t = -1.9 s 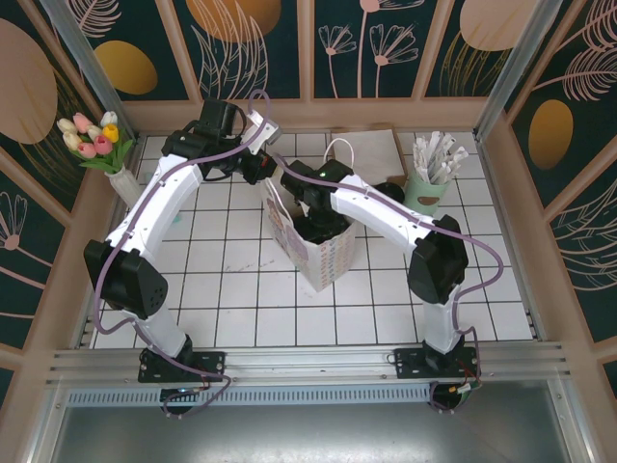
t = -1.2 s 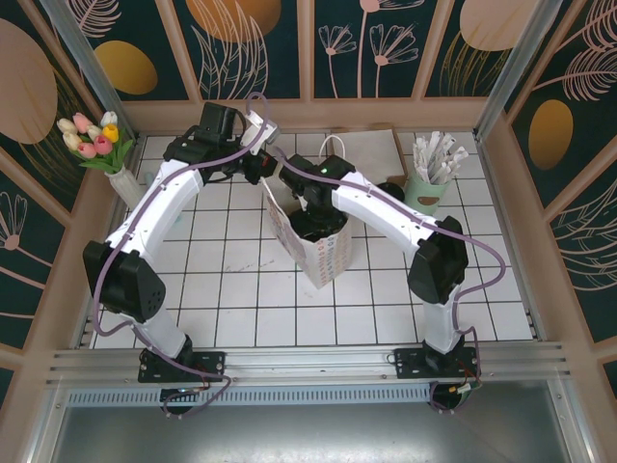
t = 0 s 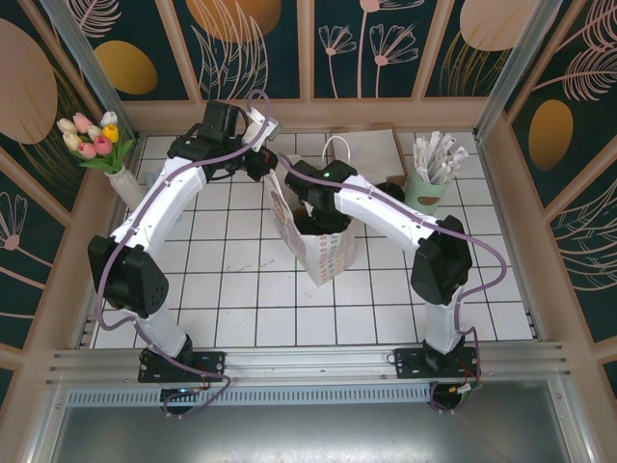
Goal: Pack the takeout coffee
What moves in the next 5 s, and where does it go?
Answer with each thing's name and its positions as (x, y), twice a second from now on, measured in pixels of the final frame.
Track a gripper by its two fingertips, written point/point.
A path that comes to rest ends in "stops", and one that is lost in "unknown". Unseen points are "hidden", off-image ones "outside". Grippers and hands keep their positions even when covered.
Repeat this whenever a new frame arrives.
coffee cup with black lid: (308, 228) (309, 228) (311, 228) (312, 229) (313, 229) (314, 229) (314, 230) (314, 230) (316, 231) stops

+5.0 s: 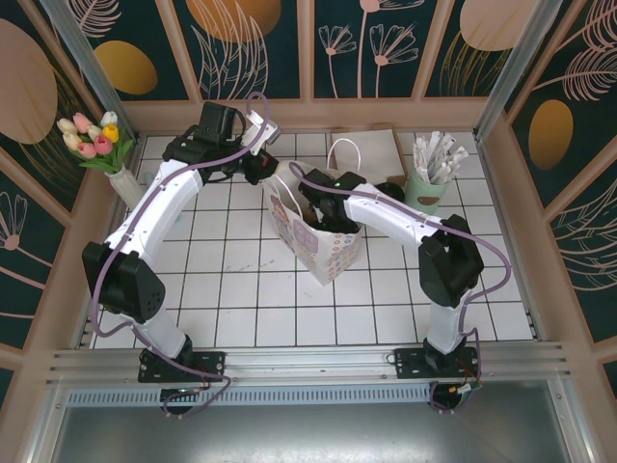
robot's right gripper: (317, 251)/(343, 243) (317, 250)/(343, 242) (317, 250)/(343, 242) (317, 251)/(343, 242) (315, 250)/(340, 242) (312, 246)/(337, 238) (311, 247)/(337, 238) (311, 246)/(337, 238) (311, 246)/(338, 238) (312, 248)/(341, 238) (306, 240)/(339, 229)

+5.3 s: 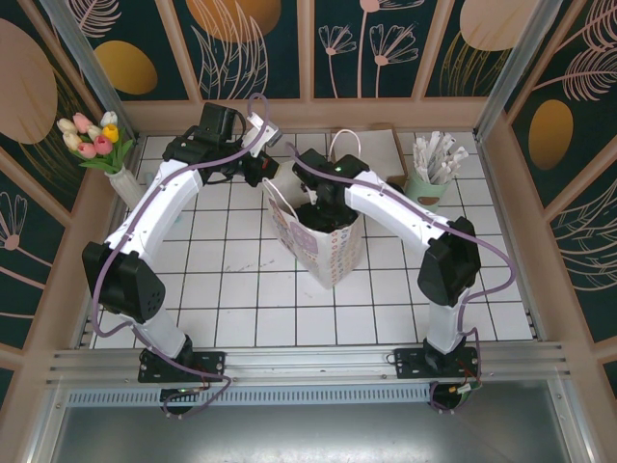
white printed paper bag: (314, 220) (315, 220) (315, 220) (316, 220) (315, 218) (312, 216) (309, 213) (300, 209) (300, 206) (301, 208) (301, 211)
robot's left gripper: (277, 168)/(278, 168) (277, 168)/(277, 168) (276, 168)/(276, 168) (276, 169)/(276, 169) (276, 167)/(276, 167) (276, 165)/(276, 165) (276, 163)/(276, 163) (263, 165)/(263, 165) (254, 180)/(254, 180) (259, 182)/(259, 182) (254, 188)/(260, 185)
robot's right gripper: (304, 234)/(337, 223) (304, 230)/(338, 219) (305, 225)/(340, 214) (309, 205)/(345, 195) (315, 183)/(354, 174) (345, 195)/(382, 202) (337, 207)/(356, 218) (340, 198)/(346, 200) (335, 170)/(342, 170) (338, 170)/(349, 170) (372, 150)/(410, 155)

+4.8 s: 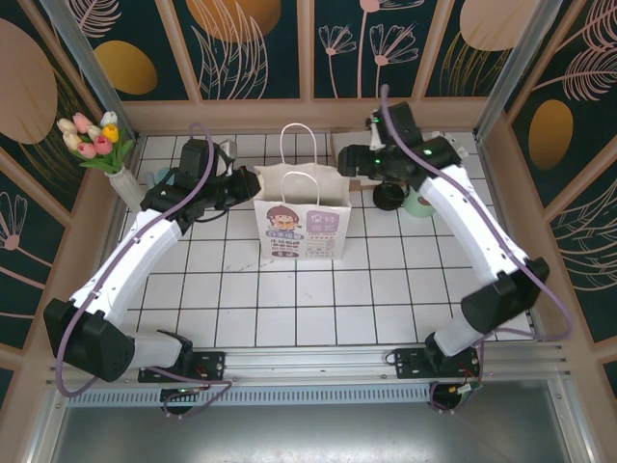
paper-wrapped straw: (429, 162) (429, 162) (429, 162) (429, 162) (429, 162) (427, 160) (418, 147) (393, 135) (332, 170) (293, 192) (286, 198)
robot's left gripper: (256, 185)/(258, 184) (248, 183)/(264, 178) (219, 169)/(250, 162) (218, 171)/(249, 162) (218, 172)/(249, 163) (217, 172)/(248, 163) (204, 176)/(236, 162) (202, 188)/(232, 169) (212, 196)/(241, 178) (220, 201)/(247, 183) (221, 201)/(248, 182)
robot's right gripper: (345, 165)/(374, 167) (418, 158)/(445, 164) (435, 155)/(450, 160) (438, 143)/(449, 146) (433, 142)/(442, 143) (441, 139)/(441, 139) (431, 106)/(432, 106) (409, 121)/(409, 121) (354, 150)/(354, 150) (290, 173)/(290, 173) (297, 178)/(300, 177)

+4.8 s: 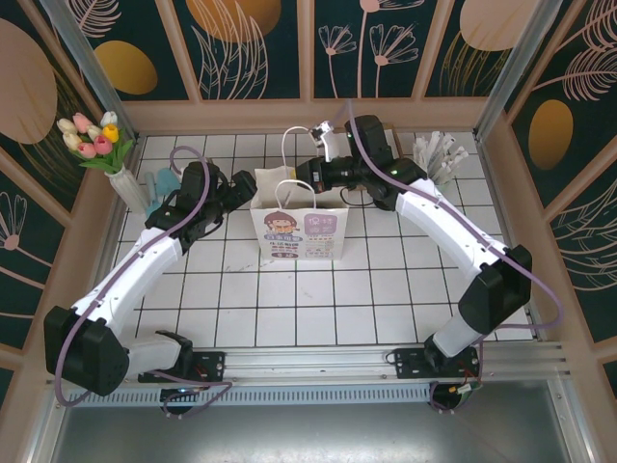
robot's left gripper: (221, 202)/(249, 183) (216, 197)/(244, 179) (218, 191)/(247, 176) (231, 178)/(258, 169) (239, 178)/(264, 169) (242, 180)/(266, 172) (243, 182)/(267, 173) (242, 188)/(267, 178) stops
robot's right gripper: (292, 177)/(293, 176) (306, 187)/(317, 184) (318, 163)/(350, 156) (365, 132)/(398, 142) (363, 126)/(394, 138) (360, 129)/(389, 140) (363, 140)/(390, 148) (366, 149)/(390, 156) (366, 157)/(386, 160) (368, 158)/(377, 158) (371, 156)/(372, 156)

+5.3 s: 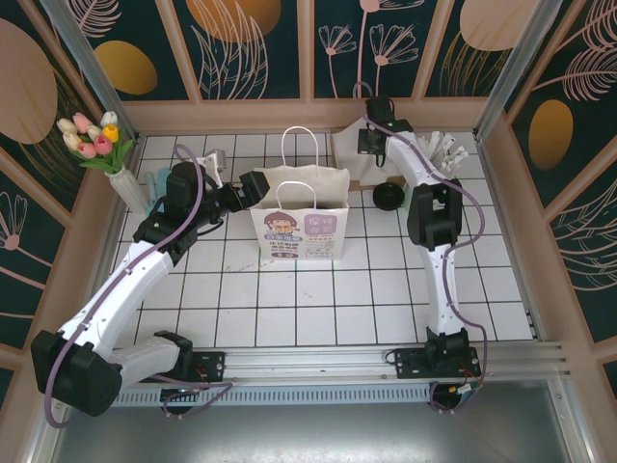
white paper napkin: (370, 150) (375, 135) (377, 120) (373, 125) (370, 139) (368, 144) (373, 129) (369, 130) (360, 161) (357, 169) (356, 170)
robot's left gripper: (240, 190)/(265, 180) (240, 190)/(265, 180) (230, 183)/(257, 174) (228, 179)/(254, 172) (228, 183)/(254, 175) (228, 185)/(255, 178) (228, 185)/(255, 178) (229, 186)/(256, 178) (229, 186)/(256, 178) (229, 186)/(256, 179) (229, 191)/(256, 183)
robot's right gripper: (371, 145)/(372, 145) (374, 133)/(374, 133) (384, 120)/(384, 120) (385, 118)/(385, 118) (378, 143)/(379, 143) (375, 144)/(382, 145) (385, 134)/(385, 134) (384, 122)/(390, 123) (374, 137)/(388, 139) (355, 165)/(382, 180) (353, 184)/(371, 208)

